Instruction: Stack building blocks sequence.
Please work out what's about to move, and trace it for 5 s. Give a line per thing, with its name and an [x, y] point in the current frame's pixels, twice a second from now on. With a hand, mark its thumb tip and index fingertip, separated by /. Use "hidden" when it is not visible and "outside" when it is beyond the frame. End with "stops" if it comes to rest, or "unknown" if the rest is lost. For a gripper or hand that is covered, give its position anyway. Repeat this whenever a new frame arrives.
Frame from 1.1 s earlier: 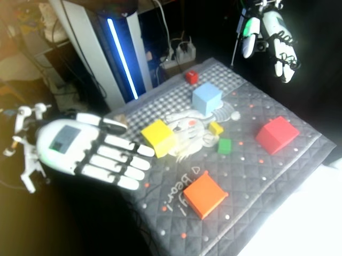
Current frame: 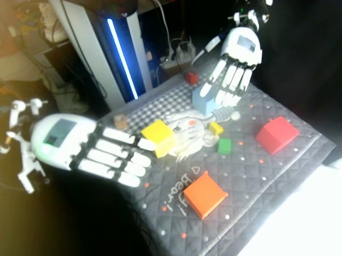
light blue cube: [207, 99] [207, 99] [208, 99] [239, 95] [288, 89] [293, 106] [291, 118] [291, 120] stops
left robot hand: [121, 139]/[156, 147] [121, 138]/[157, 147] [121, 139]/[156, 149] [121, 140]/[155, 150] [120, 141]/[154, 153] [122, 141]/[156, 152] [122, 142]/[156, 153] [123, 142]/[157, 153] [125, 136]/[159, 146] [130, 121]/[163, 127] [135, 107]/[168, 108]
right robot hand: [192, 65]/[202, 96] [192, 75]/[197, 106] [198, 85]/[198, 109] [225, 88]/[236, 105] [266, 86]/[293, 100] [271, 102]/[297, 120] [270, 112]/[295, 134] [270, 115]/[295, 138] [263, 110]/[292, 130] [251, 90]/[288, 102] [239, 71]/[284, 74]

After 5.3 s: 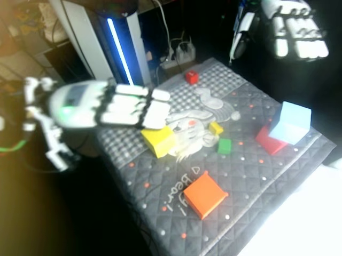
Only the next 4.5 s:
large yellow cube: [159, 138] [159, 138] [159, 138] [160, 137] [182, 160] [200, 177] [206, 183] [206, 185] [206, 187] [207, 189]
left robot hand: [138, 98]/[170, 97] [149, 116]/[183, 116] [154, 131]/[191, 132] [150, 133]/[180, 135] [174, 146]/[212, 159] [191, 162]/[237, 187] [196, 170]/[241, 198] [200, 168]/[243, 191] [207, 162]/[251, 178] [214, 156]/[260, 164]
right robot hand: [231, 59]/[281, 57] [227, 61]/[271, 60] [224, 62]/[266, 64] [224, 64]/[266, 68] [225, 67]/[266, 72] [223, 69]/[262, 77] [221, 70]/[259, 81] [221, 71]/[257, 83] [220, 71]/[256, 84] [220, 71]/[255, 85]

